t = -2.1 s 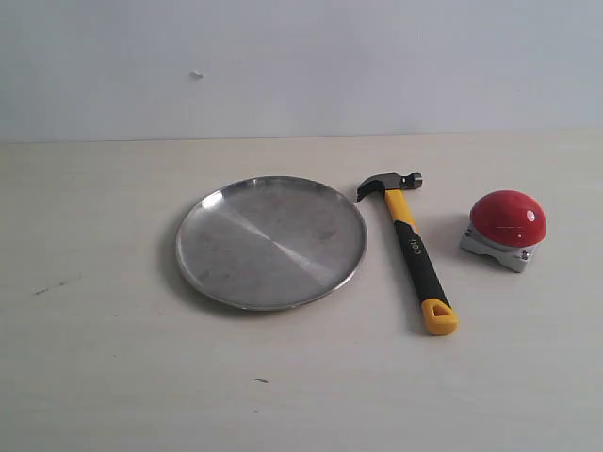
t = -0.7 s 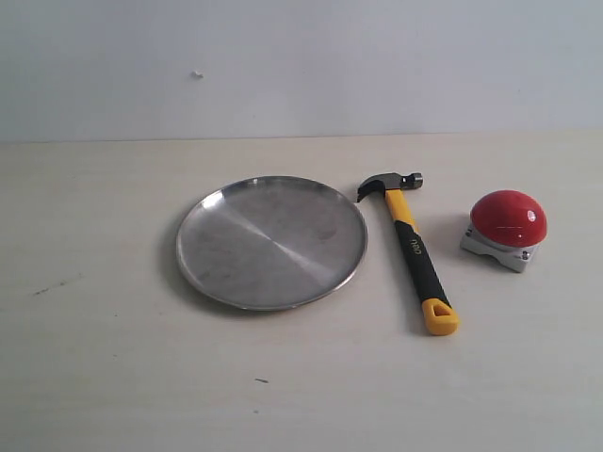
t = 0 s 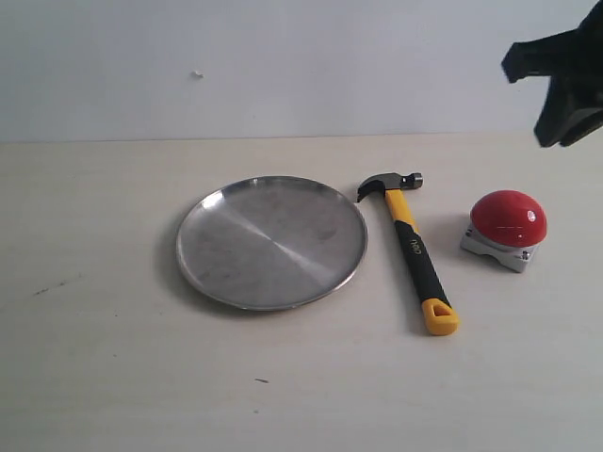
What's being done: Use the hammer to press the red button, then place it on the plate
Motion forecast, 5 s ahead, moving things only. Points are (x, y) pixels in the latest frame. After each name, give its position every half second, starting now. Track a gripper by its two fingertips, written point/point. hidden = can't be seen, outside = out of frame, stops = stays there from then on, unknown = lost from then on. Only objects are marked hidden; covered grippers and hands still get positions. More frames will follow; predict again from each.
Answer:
robot's right gripper: (530, 143)/(550, 144) (453, 196)/(493, 202) (405, 194)/(448, 202) (391, 180)/(430, 180) (385, 189)/(421, 187) (386, 204)/(422, 202) (382, 199)/(418, 198) (381, 201)/(417, 199) (379, 195)/(413, 194) (372, 197)/(406, 195) (379, 200)/(414, 197)

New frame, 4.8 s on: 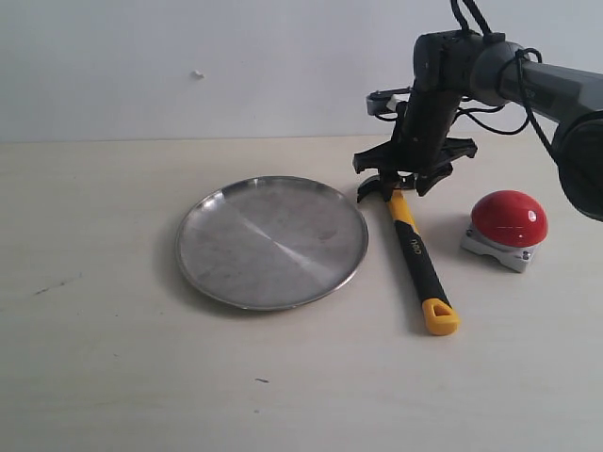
black and yellow claw hammer: (413, 247) (413, 247) (420, 252) (428, 258) (424, 250) (429, 252) (451, 281) (468, 312) (438, 321) (396, 307) (381, 294)
robot's right gripper: (384, 198)/(419, 193) (377, 206)/(412, 203) (385, 206)/(409, 203) (383, 208)/(403, 206) (381, 197)/(402, 195) (373, 184)/(394, 183) (393, 191)/(416, 190) (407, 235)/(433, 236) (380, 232)/(403, 235) (360, 166)/(379, 174) (359, 172)/(379, 178)

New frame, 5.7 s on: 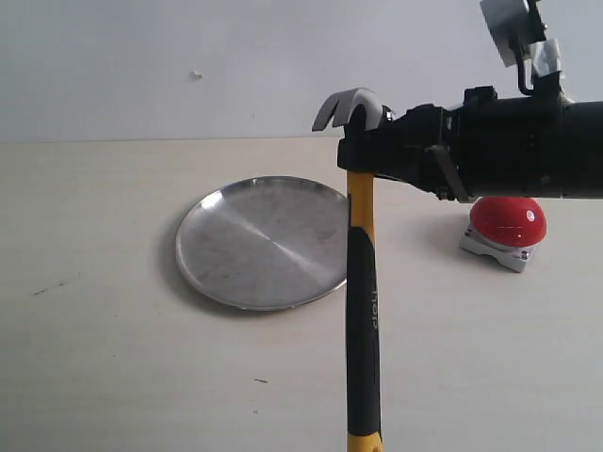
black and yellow claw hammer: (361, 275) (335, 243) (314, 224) (316, 223) (318, 220) (323, 217) (330, 214) (333, 211) (331, 206) (330, 200) (335, 197)
robot's left gripper: outside outside (25, 190)/(47, 188) (149, 190)/(178, 194) (215, 201)/(251, 217) (65, 115)/(112, 159) (198, 230)/(240, 255) (246, 230)/(289, 246) (254, 226)/(307, 237) (273, 237)/(327, 254) (272, 233)/(324, 254)
robot's right gripper: (333, 155)/(351, 163) (314, 127)/(334, 137) (300, 112)/(323, 123) (308, 113)/(331, 124) (315, 112)/(338, 124) (324, 111)/(347, 124) (328, 111)/(351, 123) (337, 110)/(361, 123) (340, 109)/(363, 124) (340, 105)/(362, 121) (351, 104)/(373, 121)

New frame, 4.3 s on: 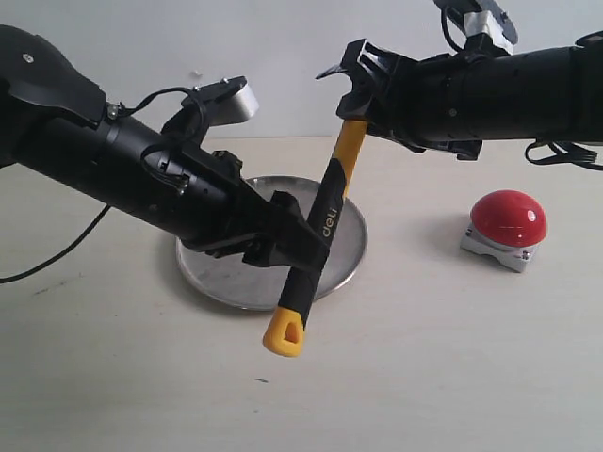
black and yellow claw hammer: (329, 202) (333, 199) (336, 196) (337, 196) (339, 195) (342, 195) (344, 195) (344, 195) (344, 195) (345, 194) (344, 187)
robot's left gripper: (272, 247)/(325, 263) (272, 235)/(324, 254) (283, 237)/(333, 267) (296, 266)/(340, 304) (305, 253)/(345, 297) (308, 246)/(348, 290) (316, 245)/(359, 285) (327, 236)/(373, 276) (329, 247)/(366, 276) (336, 244)/(365, 266) (339, 244)/(361, 258)
robot's right gripper: (340, 105)/(362, 122) (350, 104)/(372, 121) (352, 104)/(375, 121) (355, 104)/(378, 121) (357, 104)/(379, 121) stops

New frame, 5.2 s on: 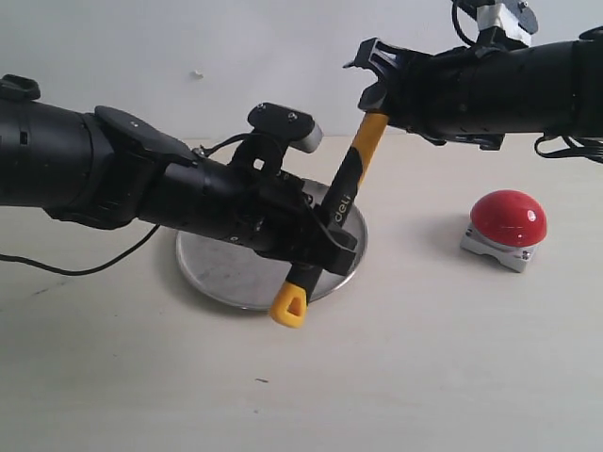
black and yellow claw hammer: (344, 185) (344, 174) (349, 172) (360, 168) (385, 170) (417, 177) (431, 175) (440, 169) (444, 173) (443, 170) (462, 196)
robot's left gripper: (339, 235)/(361, 249) (337, 210)/(357, 222) (337, 210)/(357, 222) (341, 201)/(361, 212) (346, 204)/(367, 215) (390, 216)/(414, 230) (409, 207)/(437, 224) (408, 206)/(436, 222) (412, 209)/(440, 226) (409, 208)/(437, 224) (439, 234)/(465, 247)
robot's right gripper: (359, 101)/(386, 118) (352, 106)/(386, 122) (337, 104)/(389, 132) (355, 113)/(415, 137) (467, 112)/(481, 113) outside outside outside outside outside outside

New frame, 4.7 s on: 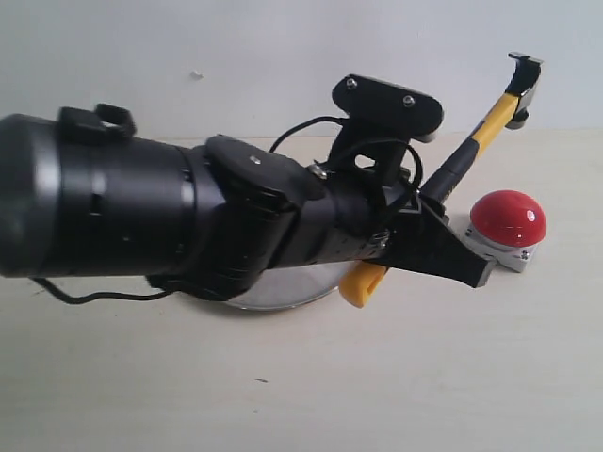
black and yellow claw hammer: (450, 175) (470, 210) (461, 166) (452, 123) (312, 101) (376, 146) (440, 217) (460, 234) (480, 197) (483, 200) (479, 184)
robot's left gripper: (423, 212)/(450, 226) (437, 240)/(461, 256) (314, 164)/(332, 185) (442, 147)/(467, 156) (278, 145)/(297, 159) (356, 174)/(379, 188) (412, 250)/(436, 264) (431, 268)/(455, 281) (457, 217)/(481, 231) (456, 215)/(480, 229) (449, 223)/(472, 237)

